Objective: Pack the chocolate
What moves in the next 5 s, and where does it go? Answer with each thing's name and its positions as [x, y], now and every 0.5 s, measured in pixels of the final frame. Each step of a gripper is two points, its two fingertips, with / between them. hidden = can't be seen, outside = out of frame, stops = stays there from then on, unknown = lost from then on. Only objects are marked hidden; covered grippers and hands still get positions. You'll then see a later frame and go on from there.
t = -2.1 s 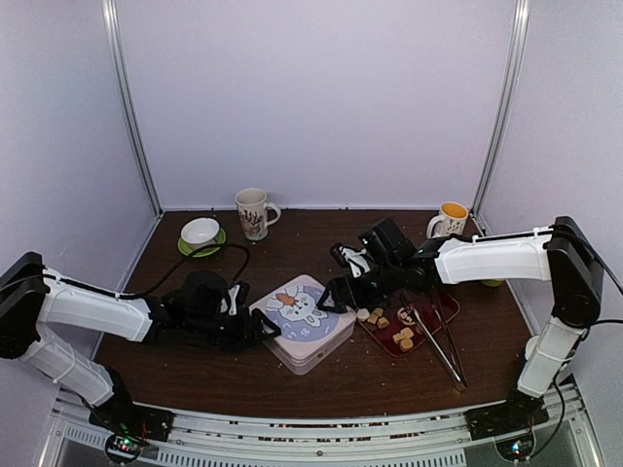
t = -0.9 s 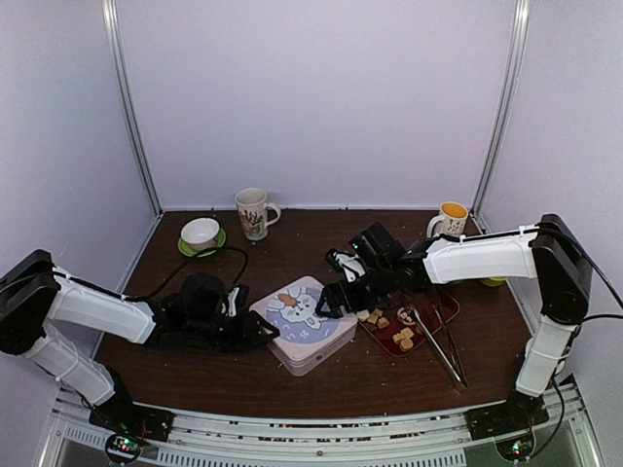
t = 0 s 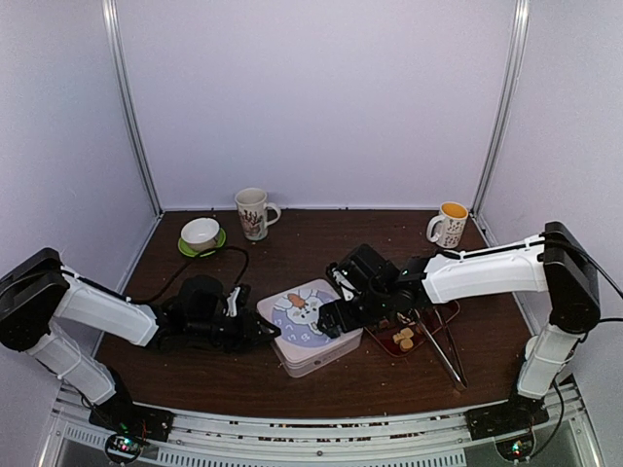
pink tin with rabbit lid: [310, 326] [313, 330] [313, 330] [316, 331] [306, 336] stops
robot's left gripper: [271, 338]/[279, 333] [272, 339]/[279, 334] [273, 338]/[279, 334] [276, 336]/[281, 333] [262, 344]/[281, 336] [248, 364]/[267, 357] [259, 364]/[267, 361] [247, 366]/[265, 359] [238, 324]/[257, 317] [258, 306]/[271, 300] [270, 299]/[275, 297]
robot's right gripper: [318, 331]/[349, 319] [322, 343]/[355, 330] [323, 347]/[356, 334] [326, 349]/[358, 336] [318, 361]/[349, 347] [314, 366]/[343, 354] [315, 366]/[344, 356] [319, 358]/[349, 349] [329, 307]/[357, 308] [324, 308]/[347, 311] [320, 308]/[339, 313]

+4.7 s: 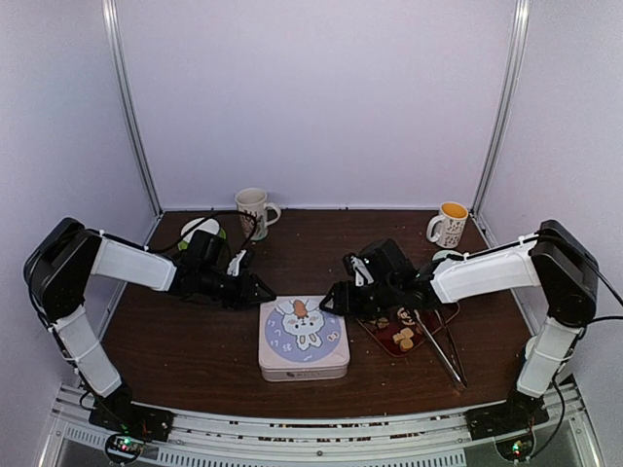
pink tin with rabbit lid: [304, 338] [304, 338] [301, 337] [300, 337] [303, 326] [310, 313] [309, 320] [309, 320] [309, 320] [309, 317] [306, 314]
robot's left gripper: [266, 302]/[275, 298] [269, 301]/[275, 299] [267, 300]/[273, 298] [257, 300]/[269, 297] [264, 301]/[275, 298] [269, 319]/[281, 316] [264, 341]/[279, 336] [254, 356]/[271, 348] [260, 353]/[274, 340] [272, 351]/[280, 342] [270, 358]/[276, 351]
robot's right gripper: [320, 307]/[340, 311] [319, 307]/[339, 312] [327, 317]/[351, 317] [345, 384]/[345, 384] [333, 364]/[333, 364] [348, 329]/[349, 329] [350, 312]/[357, 313] [346, 311]/[360, 311] [331, 319]/[357, 319] [324, 338]/[350, 336] [317, 342]/[344, 338]

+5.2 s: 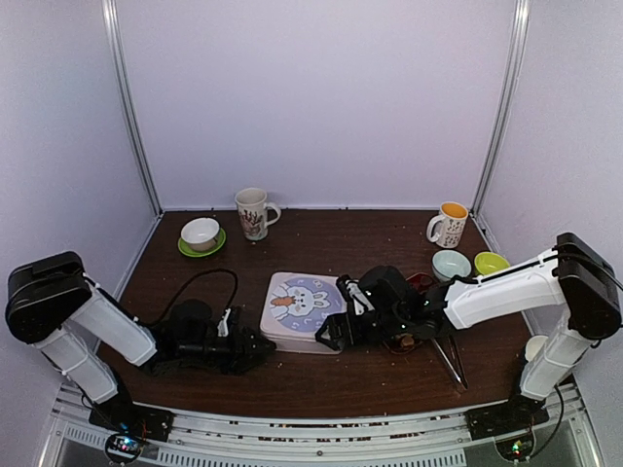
robot's left gripper: [265, 357]/[275, 346] [249, 349]/[266, 333] [254, 340]/[269, 325] [266, 326]/[271, 320] [269, 325]/[273, 319] [270, 328]/[276, 320] [271, 326]/[276, 320] [271, 326]/[276, 320] [271, 327]/[277, 321] [272, 332]/[280, 326] [268, 353]/[285, 348]
robot's right gripper: [316, 338]/[346, 333] [322, 318]/[355, 317] [318, 314]/[352, 314] [318, 319]/[348, 319] [317, 324]/[348, 324] [315, 328]/[348, 325] [313, 329]/[348, 325] [313, 330]/[348, 326] [312, 331]/[348, 326] [312, 332]/[349, 326] [314, 343]/[349, 334]

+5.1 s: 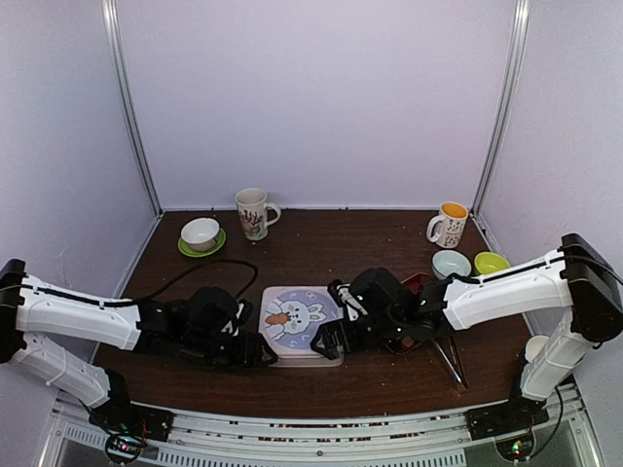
robot's left gripper: [254, 361]/[276, 358] [258, 347]/[263, 346] [266, 352]/[266, 352] [266, 339]/[266, 339] [256, 338]/[257, 338] [260, 295]/[260, 295] [274, 277]/[275, 277] [267, 293]/[267, 293] [259, 307]/[259, 307] [263, 316]/[263, 316] [269, 328]/[269, 328]
robot's right gripper: [313, 345]/[346, 336] [325, 333]/[344, 329] [336, 346]/[336, 346] [335, 346]/[335, 346] [340, 326]/[340, 326] [342, 299]/[342, 299] [334, 291]/[334, 291] [342, 298]/[342, 298] [339, 293]/[339, 293] [339, 307]/[339, 307] [340, 323]/[340, 323]

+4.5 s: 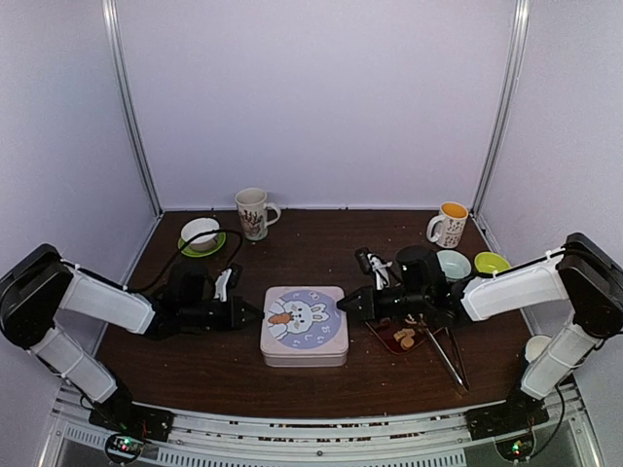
robot's left gripper: [263, 316]/[263, 316] [270, 328]/[270, 328] [268, 337]/[268, 337] [259, 335]/[259, 335] [226, 287]/[237, 290] [175, 254]/[209, 257] [145, 235]/[184, 242] [129, 255]/[165, 261] [127, 248]/[162, 253] stops
robot's right gripper: [338, 306]/[338, 306] [340, 322]/[340, 322] [334, 335]/[334, 335] [331, 343]/[331, 343] [360, 300]/[360, 300] [401, 252]/[435, 243] [448, 223]/[487, 223] [473, 242]/[509, 243] [471, 255]/[505, 257] [469, 245]/[503, 248] [469, 245]/[503, 248]

